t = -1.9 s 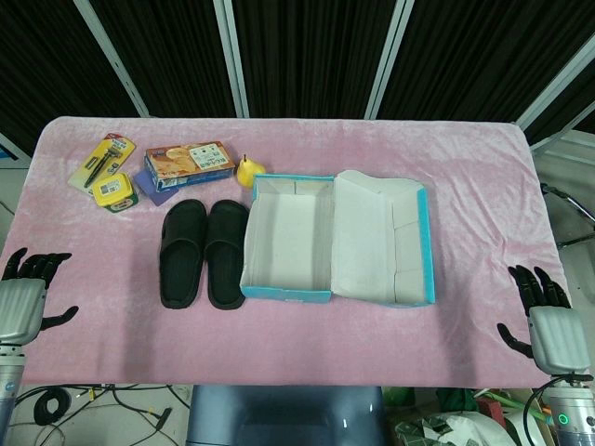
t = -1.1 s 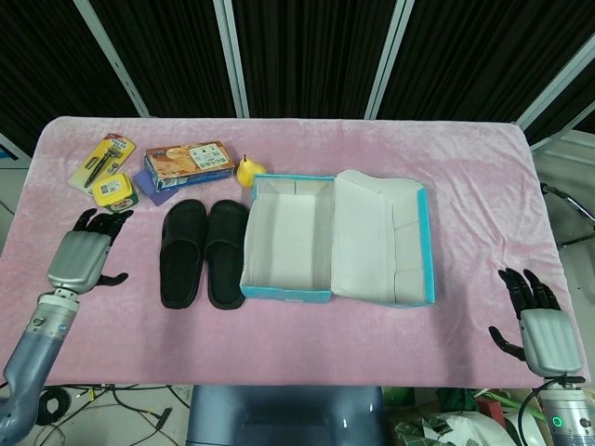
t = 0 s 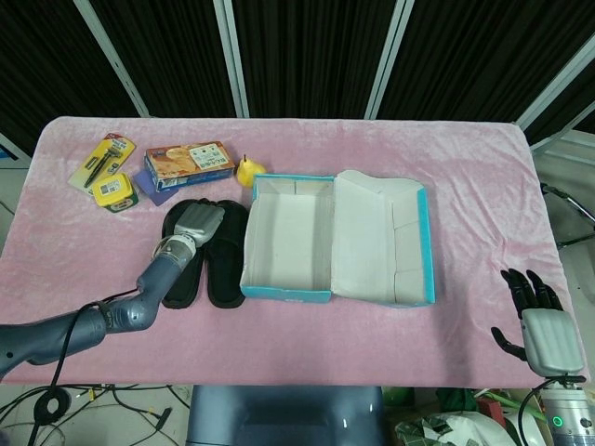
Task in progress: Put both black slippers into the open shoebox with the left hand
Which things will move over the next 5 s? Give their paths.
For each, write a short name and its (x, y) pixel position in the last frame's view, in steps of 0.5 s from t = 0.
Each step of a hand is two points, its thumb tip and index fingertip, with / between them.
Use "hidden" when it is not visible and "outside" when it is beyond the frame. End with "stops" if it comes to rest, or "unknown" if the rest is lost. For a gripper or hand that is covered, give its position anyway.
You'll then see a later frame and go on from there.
black slipper: (227, 254) (227, 254) (218, 246) (233, 244) (271, 242) (262, 244) (265, 240) (306, 235) (333, 237) stops
blue and white shoebox: (337, 240) (337, 240) (337, 240) (347, 240) (367, 237) (363, 240) (357, 242) stops
left robot hand: (222, 240)/(229, 206) (223, 241)/(230, 212) (211, 233)/(216, 199) (222, 233)/(229, 195) (258, 232)/(269, 194) (251, 232)/(262, 193) (255, 228)/(265, 188) (295, 223)/(305, 184) (323, 226)/(331, 188) (325, 227)/(334, 188) (323, 235)/(334, 195)
right robot hand: (493, 329)/(502, 271) (495, 332)/(505, 274) (493, 329)/(502, 273) (493, 327)/(501, 271) (498, 330)/(509, 273) (497, 330)/(507, 272) (498, 330)/(508, 272) (504, 330)/(515, 273) (508, 330)/(520, 272) stops

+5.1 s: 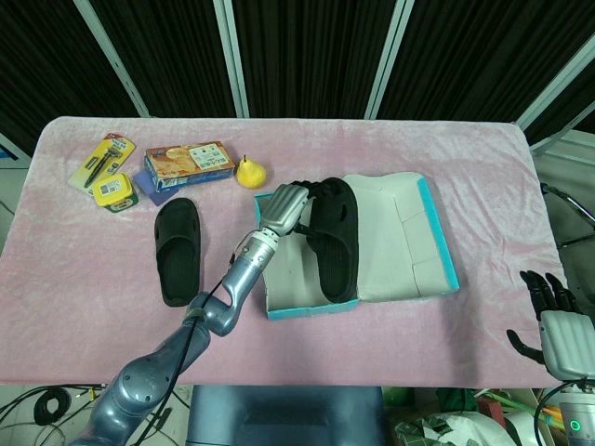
black slipper: (334, 239) (327, 246) (323, 247) stops
black slipper: (178, 252) (178, 252) (178, 252) (178, 252) (178, 252) (178, 252) (178, 252) (178, 252) (181, 254) (187, 259) (203, 258)
left robot hand: (322, 236)/(333, 195) (314, 242)/(327, 200) (311, 242)/(320, 201) (306, 240)/(321, 181) (300, 235)/(312, 174) (271, 244)/(281, 181) (193, 248)/(197, 192) (177, 253)/(179, 204) (179, 248)/(182, 208) (182, 247)/(187, 215) (194, 246)/(199, 213)
right robot hand: (509, 331)/(521, 272) (509, 331)/(521, 272) (509, 332)/(522, 273) (509, 333)/(521, 273) (506, 331)/(518, 272) (500, 328)/(511, 270) (494, 326)/(503, 267) stops

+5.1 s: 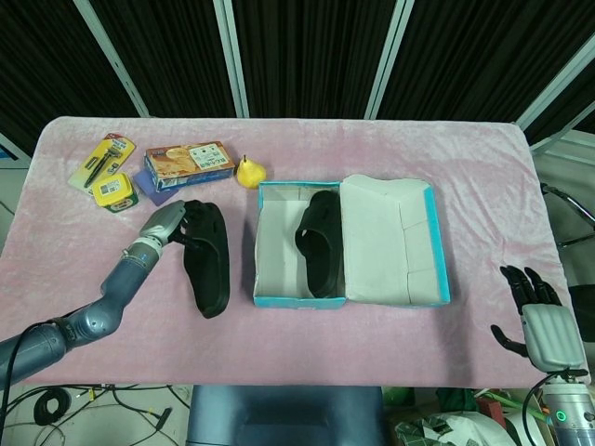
black slipper: (207, 257) (236, 231) (271, 203) (300, 225) (299, 236) (292, 240) (290, 239) (290, 240) (290, 240) (289, 241) (286, 243)
left robot hand: (198, 246)/(203, 212) (228, 226)/(230, 180) (258, 206)/(267, 153) (287, 226)/(299, 175) (286, 235)/(295, 188) (280, 238)/(287, 193) (283, 243)/(288, 190) (289, 241)/(283, 183) (285, 231)/(282, 185) (290, 238)/(281, 196) (294, 254)/(278, 203)
right robot hand: (493, 326)/(501, 268) (495, 327)/(504, 269) (499, 328)/(509, 269) (502, 327)/(513, 269) (502, 327)/(513, 269) (501, 328)/(511, 269) (499, 329)/(509, 269) (496, 329)/(507, 269) (499, 330)/(509, 271) stops

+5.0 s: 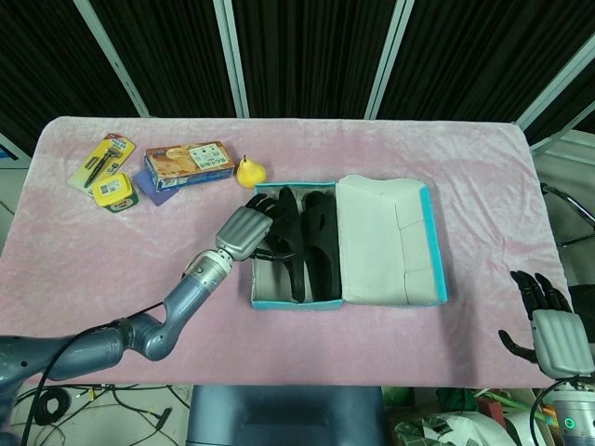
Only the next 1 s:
left robot hand: (294, 254)/(278, 203) (293, 264)/(281, 215) (289, 264)/(278, 219)

